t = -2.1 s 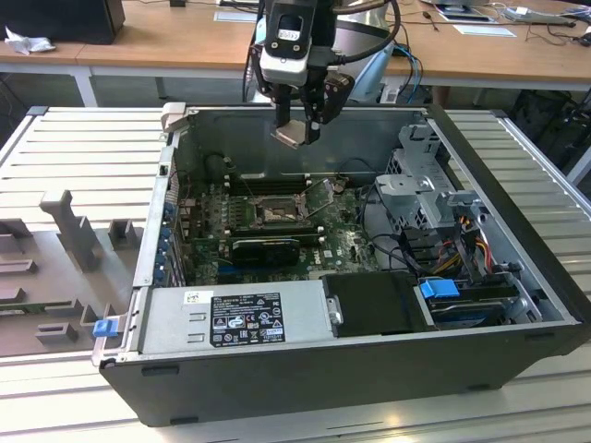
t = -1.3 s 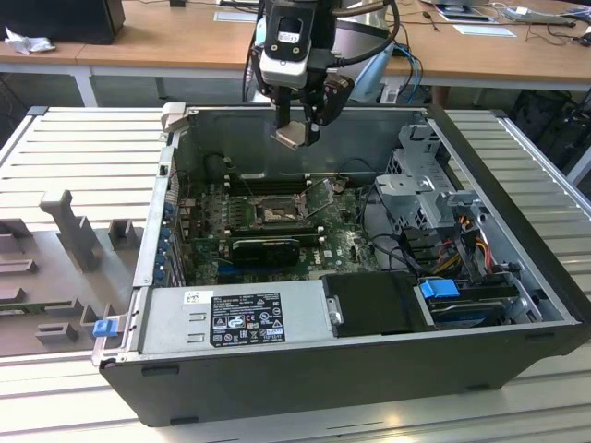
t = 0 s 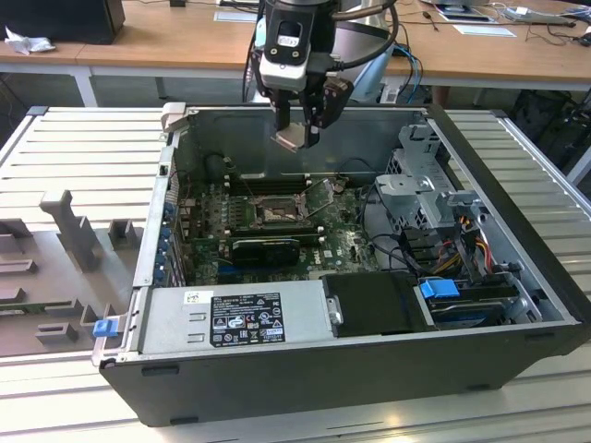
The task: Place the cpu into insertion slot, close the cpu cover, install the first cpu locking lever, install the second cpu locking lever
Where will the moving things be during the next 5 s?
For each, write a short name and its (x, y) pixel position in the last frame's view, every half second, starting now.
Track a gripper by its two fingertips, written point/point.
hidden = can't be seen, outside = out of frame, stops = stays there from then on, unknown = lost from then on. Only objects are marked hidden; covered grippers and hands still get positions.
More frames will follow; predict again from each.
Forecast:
square silver CPU: (292, 137) (292, 137) (292, 138) (292, 138) (292, 139) (293, 141) (293, 144) (292, 147) stops
gripper: (309, 157)/(284, 143) (309, 158)/(284, 144) (309, 159)/(284, 144) (309, 159)/(285, 144) (309, 160)/(286, 145) (309, 161)/(287, 145) (308, 167)/(290, 149) (307, 171)/(291, 153) stops

